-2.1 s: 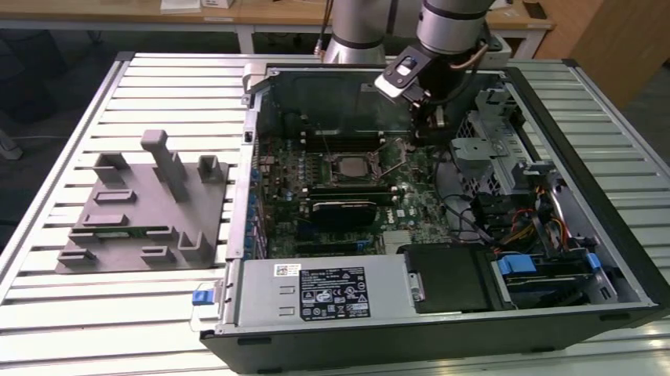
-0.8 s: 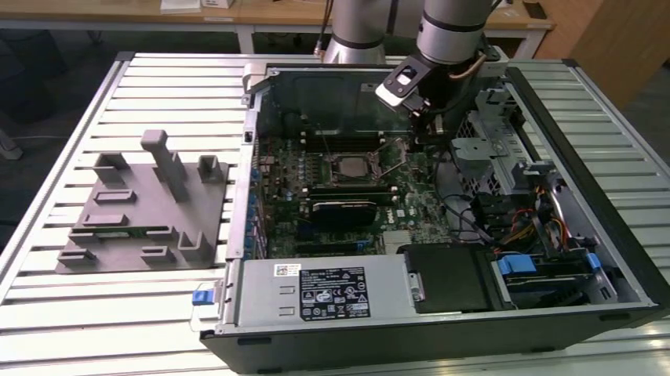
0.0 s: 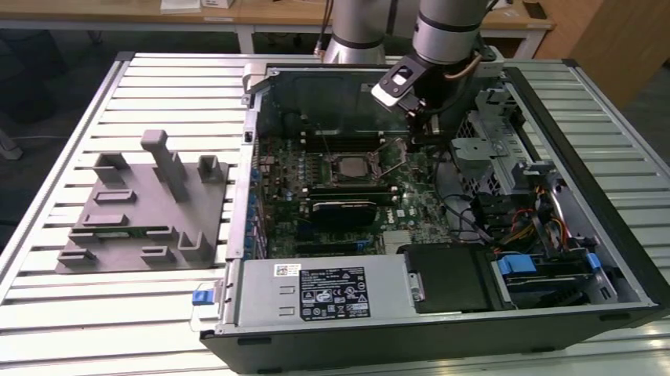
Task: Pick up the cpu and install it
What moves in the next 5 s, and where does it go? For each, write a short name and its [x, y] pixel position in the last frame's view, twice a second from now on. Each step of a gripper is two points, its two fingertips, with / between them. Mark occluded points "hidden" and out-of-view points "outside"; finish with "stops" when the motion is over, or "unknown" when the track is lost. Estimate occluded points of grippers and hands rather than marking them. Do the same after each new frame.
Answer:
metal CPU socket retention plate: [390, 159] [388, 158] [385, 157] [382, 156] [379, 155] [374, 155] [369, 156] [359, 162] [355, 166] stops
gripper: [412, 150]/[412, 150] [408, 150]/[408, 150] [403, 150]/[403, 150] [398, 150]/[398, 150] [393, 150]/[393, 150] [387, 150]/[387, 150] [381, 150]/[381, 149] [376, 149]/[376, 149] [375, 150]/[375, 150] [370, 152]/[370, 151] [362, 153]/[362, 153]

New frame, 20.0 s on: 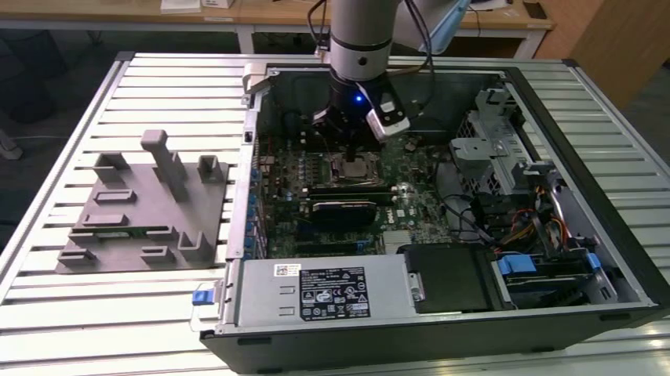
gripper: [350, 159]/[350, 159] [348, 160]/[348, 160] [346, 161]/[346, 161] [345, 162]/[345, 162] [344, 163]/[344, 163] [344, 163]/[343, 163] [343, 164]/[343, 164] [341, 164]/[341, 164] stops

